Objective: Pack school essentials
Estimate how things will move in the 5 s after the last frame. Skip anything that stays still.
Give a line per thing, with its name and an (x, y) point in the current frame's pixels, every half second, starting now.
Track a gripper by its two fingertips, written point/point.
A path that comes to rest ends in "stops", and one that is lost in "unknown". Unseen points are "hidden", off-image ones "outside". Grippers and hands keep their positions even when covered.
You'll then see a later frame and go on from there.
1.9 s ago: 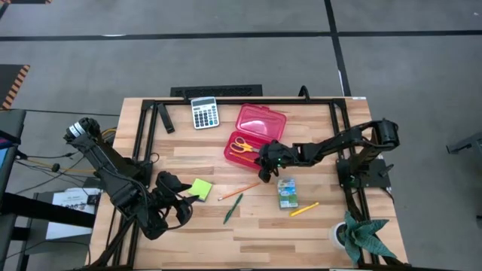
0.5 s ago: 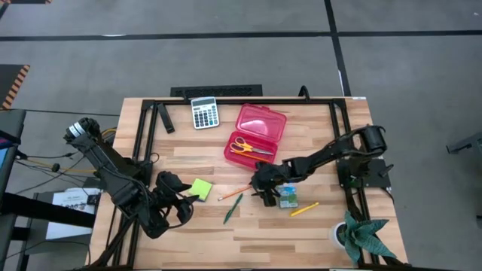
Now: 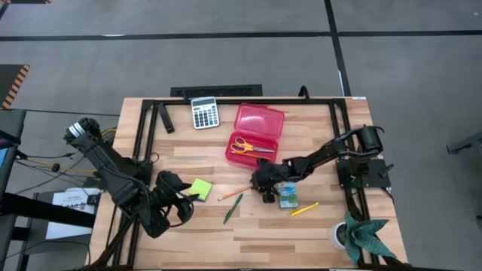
orange pencil: (240, 191) (238, 189) (240, 192) (242, 194) (241, 194) (242, 192) (242, 191) (243, 190) (249, 187) (252, 176) (253, 161)
robot's right gripper: (253, 192)/(252, 186) (255, 194)/(255, 194) (253, 194)/(253, 193) (245, 199)/(247, 192) (241, 200)/(244, 192) (243, 195)/(245, 187) (243, 196)/(246, 190) (244, 193)/(245, 192) (243, 189)/(243, 189) (243, 161)/(243, 160) (242, 149)/(242, 148)

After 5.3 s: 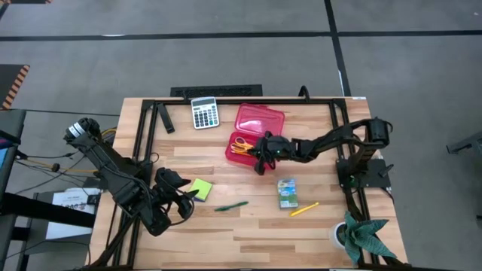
green pen: (231, 206) (231, 206) (231, 206) (231, 206) (231, 206) (231, 206) (230, 206) (229, 205) (230, 203) (236, 189) (241, 174)
robot's right gripper: (246, 153)/(247, 153) (244, 159)/(244, 158) (244, 160)/(245, 159) (246, 164)/(248, 158) (242, 168)/(243, 160) (236, 203)/(235, 194) (230, 211)/(230, 202) (232, 206)/(232, 204) (232, 206)/(232, 205) (229, 183)/(229, 182) (241, 150)/(241, 149)

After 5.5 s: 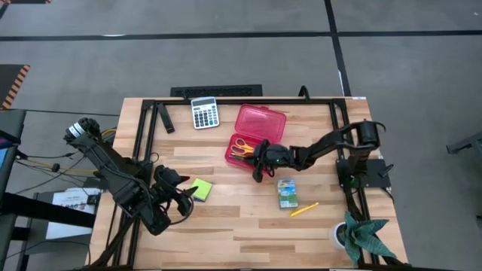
yellow pen: (304, 209) (304, 209) (304, 209) (304, 209) (304, 209) (304, 210) (304, 212) (299, 217) (274, 228) (258, 241) (258, 241)
robot's right gripper: (243, 161)/(244, 160) (245, 162)/(246, 160) (243, 166)/(246, 159) (270, 169)/(272, 161) (304, 198)/(305, 189) (307, 215)/(307, 206) (308, 214)/(308, 211) (304, 220)/(304, 219) (276, 193)/(276, 193) (263, 215)/(263, 213) (264, 239)/(258, 227)

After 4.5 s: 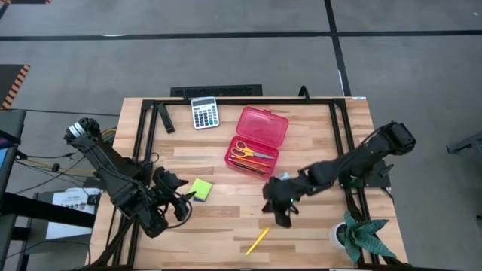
yellow pen: (258, 241) (258, 241) (258, 241) (252, 238) (252, 236) (251, 214) (249, 175) (249, 160) stops
robot's left gripper: (189, 182)/(196, 192) (189, 183)/(196, 192) (190, 179)/(198, 187) (192, 173)/(200, 180) stops
robot's right gripper: (263, 215)/(263, 213) (264, 239)/(258, 227) (266, 245)/(260, 235) (262, 240)/(258, 231) (260, 233)/(259, 231) (258, 219)/(257, 217) (252, 171)/(252, 169) (252, 162)/(253, 160) (252, 162)/(253, 159) (258, 165)/(262, 157) (288, 170)/(294, 163)

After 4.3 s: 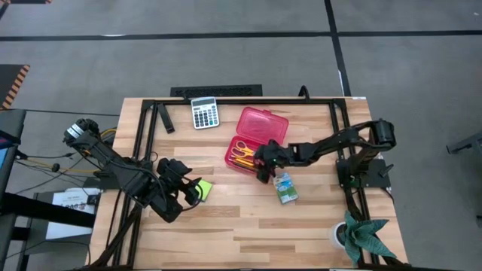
blue and green crayon box: (285, 188) (285, 188) (285, 188) (285, 188) (285, 194) (286, 200) (286, 200) (285, 200) (283, 201) (279, 197) (270, 173)
robot's right gripper: (252, 166)/(255, 159) (282, 169)/(288, 161) (293, 171)/(299, 166) (284, 174)/(289, 170) (280, 181)/(283, 176) (280, 188)/(282, 183) (281, 190)/(283, 184) (281, 193)/(282, 188) (281, 191)/(281, 191) (279, 189)/(279, 189) (273, 169)/(273, 169)

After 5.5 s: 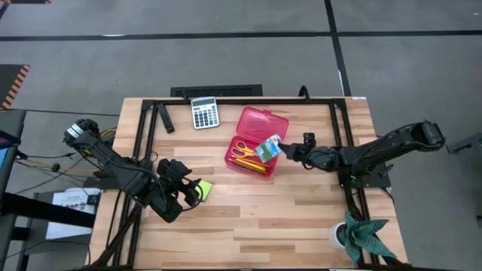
blue and green crayon box: (269, 148) (266, 147) (255, 147) (255, 147) (251, 149) (252, 154) stops
robot's left gripper: (193, 171)/(201, 179) (193, 171)/(201, 179) (193, 171)/(201, 179) (193, 171)/(201, 180) (193, 170)/(201, 180) (193, 171)/(201, 180) (193, 171)/(201, 180) (188, 185)/(194, 195) (181, 187)/(189, 195) (185, 196)/(193, 197) (188, 192)/(195, 191)
robot's right gripper: (277, 145)/(277, 145) (274, 144)/(274, 144) (262, 145)/(262, 145) (261, 145)/(261, 145) (257, 147)/(260, 147) (262, 155)/(269, 154) (250, 155)/(256, 152) (227, 179)/(231, 172) (231, 202)/(236, 194) (236, 207)/(241, 199) (236, 210)/(242, 202)

